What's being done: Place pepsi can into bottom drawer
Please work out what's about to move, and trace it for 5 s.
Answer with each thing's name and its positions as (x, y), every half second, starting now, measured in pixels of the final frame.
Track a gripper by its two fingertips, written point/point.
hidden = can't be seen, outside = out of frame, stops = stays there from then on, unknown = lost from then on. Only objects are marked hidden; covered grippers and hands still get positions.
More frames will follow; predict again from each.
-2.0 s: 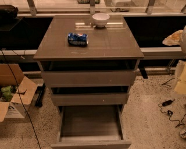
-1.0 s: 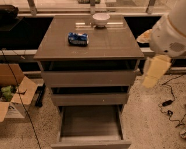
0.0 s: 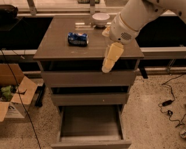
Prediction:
robot gripper with yellow fingers: (105, 71)/(103, 34) (102, 70)/(101, 34) (93, 68)/(94, 33) (85, 63)/(85, 31) (79, 59)/(80, 30) (76, 55)/(76, 29) (76, 52)/(77, 29) (78, 51)/(79, 31) (78, 47)/(79, 37) (80, 47)/(81, 36) (81, 44)/(82, 30)

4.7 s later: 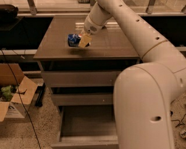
blue pepsi can: (79, 41) (79, 35) (80, 48) (82, 67) (83, 79) (84, 92) (85, 102) (89, 111) (95, 118) (99, 121) (97, 121)
robot gripper with yellow fingers: (81, 46)/(81, 35) (81, 43)/(83, 27) (83, 57)/(85, 39) (85, 77)/(86, 58) (86, 89)/(87, 72) (86, 101)/(88, 86) (87, 109)/(88, 96) (90, 117)/(92, 106) (97, 124)/(98, 113) (100, 126)/(101, 116) (97, 127)/(98, 117)

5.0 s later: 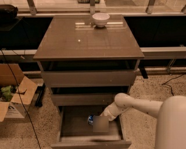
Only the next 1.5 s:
blue pepsi can: (97, 121) (94, 124) (91, 127) (91, 128)
robot gripper with yellow fingers: (97, 127)/(98, 117) (94, 129)/(95, 120) (91, 132)/(93, 124) (91, 132)/(92, 125)

